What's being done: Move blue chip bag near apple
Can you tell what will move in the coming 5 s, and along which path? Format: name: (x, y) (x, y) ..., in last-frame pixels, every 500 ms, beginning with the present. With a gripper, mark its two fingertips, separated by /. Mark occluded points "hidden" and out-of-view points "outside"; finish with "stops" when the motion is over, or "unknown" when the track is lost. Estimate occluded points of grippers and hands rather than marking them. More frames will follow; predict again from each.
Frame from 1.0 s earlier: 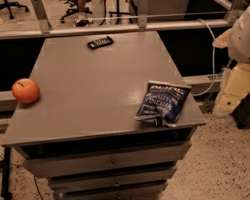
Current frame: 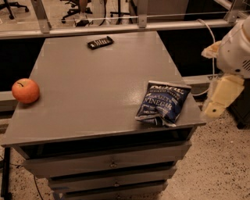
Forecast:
blue chip bag: (163, 104) (163, 104) (161, 103) (158, 101) (156, 96) (158, 87) (145, 77) (124, 65) (103, 53) (83, 54) (73, 61)
robot gripper: (202, 54)/(205, 117) (180, 72)/(174, 127) (165, 82)/(158, 126) (156, 85)/(150, 117) (153, 79)/(150, 103) (155, 71)/(153, 94) (142, 61)/(141, 83) (121, 49)/(122, 71) (101, 38)/(103, 60) (81, 40)/(83, 61) (70, 48)/(74, 67)

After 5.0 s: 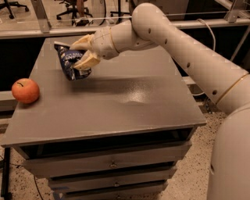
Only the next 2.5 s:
blue chip bag: (73, 61) (67, 68) (61, 73) (56, 79) (54, 80) (54, 80)
robot gripper: (70, 48)/(74, 67) (65, 54)/(69, 72) (59, 58)/(64, 76) (52, 56)/(56, 77) (54, 48)/(61, 84) (58, 41)/(69, 91)

